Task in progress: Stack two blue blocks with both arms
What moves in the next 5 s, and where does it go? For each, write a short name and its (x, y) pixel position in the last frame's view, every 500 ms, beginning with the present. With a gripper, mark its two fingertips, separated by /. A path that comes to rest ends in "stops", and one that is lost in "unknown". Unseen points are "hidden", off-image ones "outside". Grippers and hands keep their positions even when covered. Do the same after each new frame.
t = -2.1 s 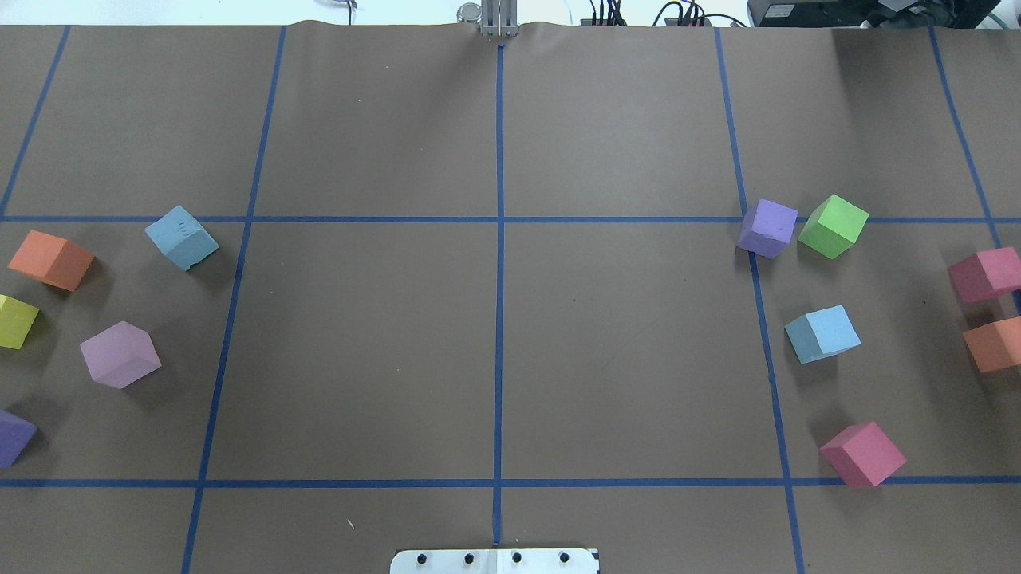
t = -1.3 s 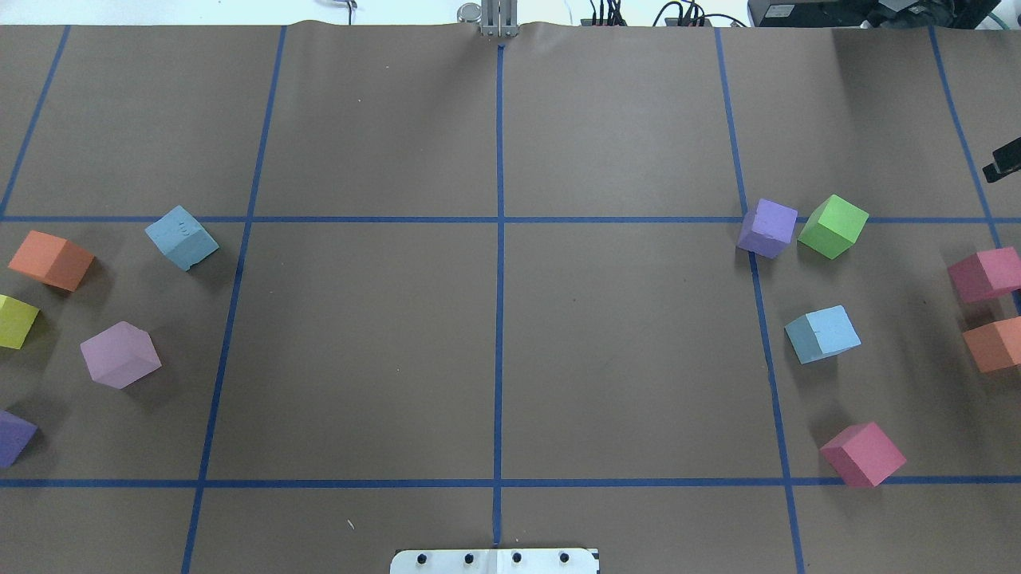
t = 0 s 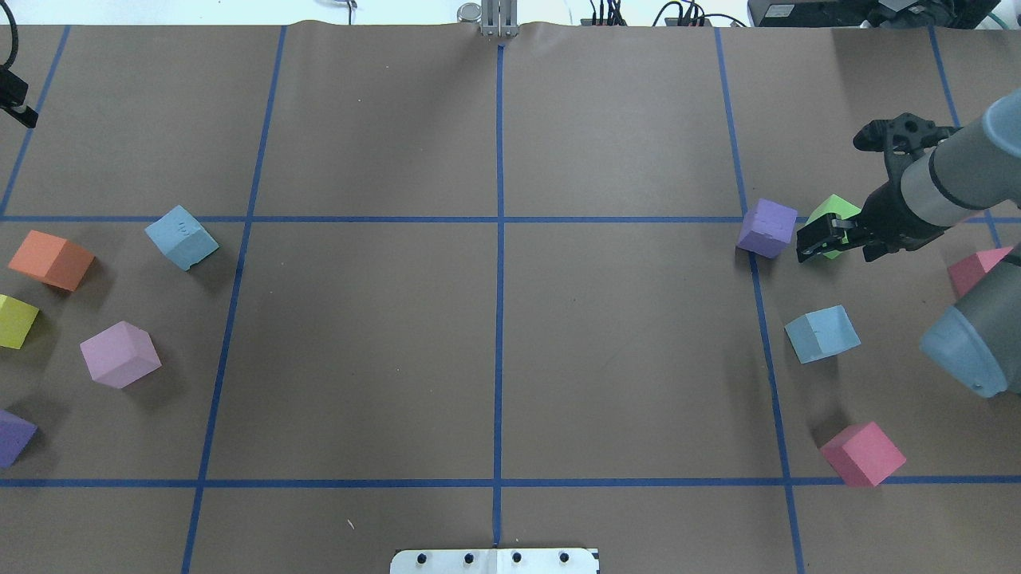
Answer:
light blue block: (822, 333) (822, 333) (822, 333) (822, 333) (822, 333) (822, 333) (820, 334) (817, 336) (811, 335) (799, 325) (772, 299)
robot's left gripper: outside/(30, 123) outside/(62, 128) (5, 142)/(74, 134) (6, 142)/(75, 134) (9, 144)/(78, 137) (18, 148)/(87, 141) (61, 159)/(128, 150) (95, 172)/(159, 160) (103, 176)/(166, 163) (117, 188)/(178, 173) (117, 201)/(177, 183)
robot's right gripper: (804, 255)/(865, 254) (799, 293)/(857, 286) (802, 310)/(859, 302) (797, 321)/(854, 311) (790, 326)/(846, 317) (792, 327)/(839, 318) (794, 326)/(827, 319) (793, 325)/(825, 319) (791, 326)/(821, 320) (783, 315)/(812, 310) (750, 281)/(782, 277)

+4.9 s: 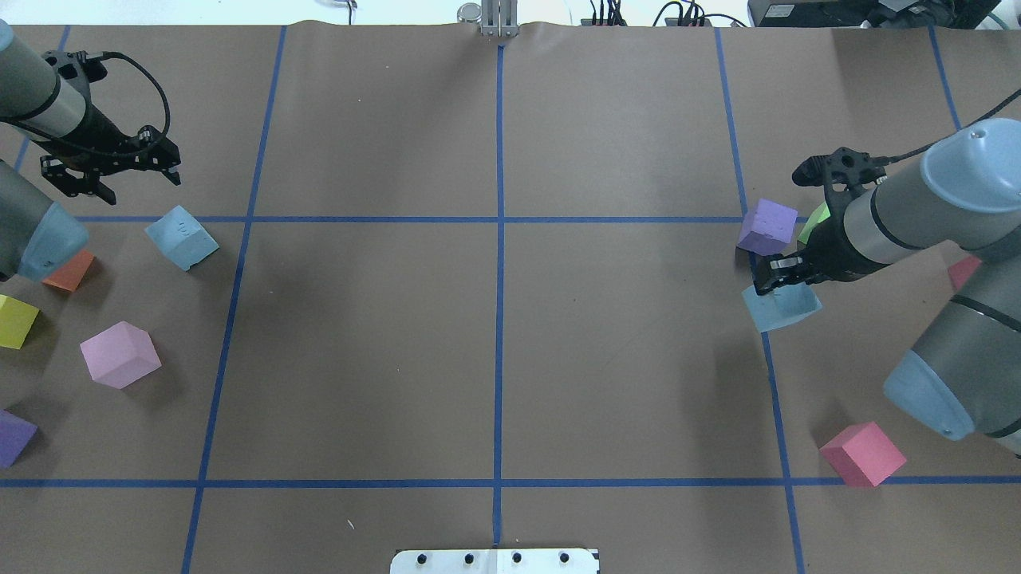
light blue block: (782, 303) (714, 284) (647, 295) (608, 297) (574, 293) (550, 292) (533, 299) (516, 307) (506, 311) stops
light blue block: (182, 238) (182, 238) (182, 238) (182, 238) (184, 238) (187, 237) (190, 233) (193, 229) (196, 225) (198, 223) (221, 211)
robot's left gripper: (117, 199)/(176, 181) (127, 218)/(184, 195) (141, 232)/(197, 208) (145, 239)/(199, 215) (158, 247)/(209, 223) (172, 244)/(207, 228) (177, 235)/(212, 223) (179, 228)/(215, 219) (179, 227)/(215, 217) (180, 224)/(216, 215) (196, 214)/(233, 205)
robot's right gripper: (758, 287)/(789, 283) (691, 267)/(725, 264) (624, 278)/(660, 276) (587, 283)/(623, 284) (561, 274)/(596, 276) (523, 271)/(557, 274) (505, 290)/(536, 292) (496, 299)/(527, 299) (493, 298)/(525, 299) (472, 288)/(531, 292) (494, 257)/(555, 265)

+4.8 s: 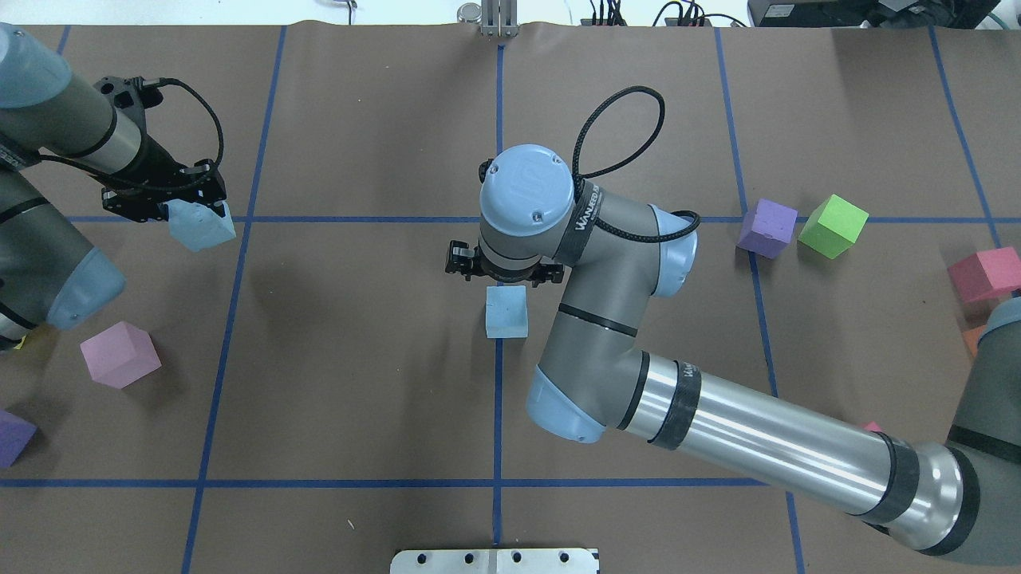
light blue block: (199, 222) (250, 196) (332, 189) (392, 194) (433, 225) (477, 261) (491, 269) (498, 281) (501, 291) stops
robot's left gripper: (185, 221)/(222, 211) (230, 196)/(268, 187) (319, 181)/(357, 182) (384, 190)/(423, 194) (423, 228)/(463, 230) (462, 254)/(501, 258) (475, 263)/(513, 267) (480, 276)/(518, 280) (483, 285)/(521, 288) (484, 290)/(526, 294) (474, 289)/(538, 295)
robot's right gripper: (476, 274)/(536, 279) (550, 231)/(612, 238) (663, 186)/(725, 192) (742, 175)/(804, 177) (780, 180)/(842, 178) stops

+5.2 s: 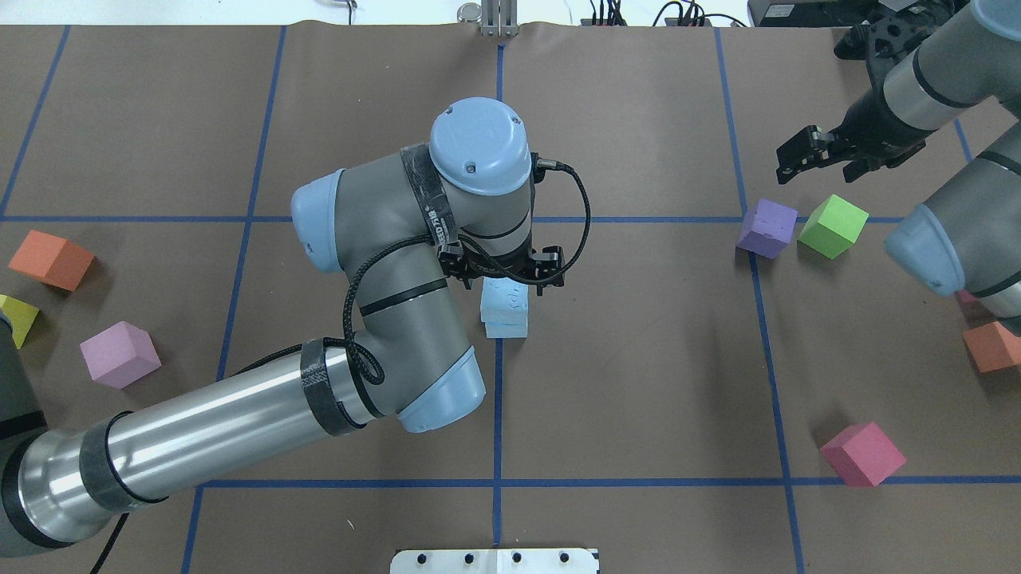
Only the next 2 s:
robot's left gripper: (473, 281)/(537, 288) (432, 205)/(497, 212) (251, 103)/(315, 117) (39, 36)/(104, 59) outside
robot's right gripper: (782, 179)/(843, 176) (780, 177)/(841, 175) (824, 157)/(887, 155) (942, 127)/(1011, 133) outside

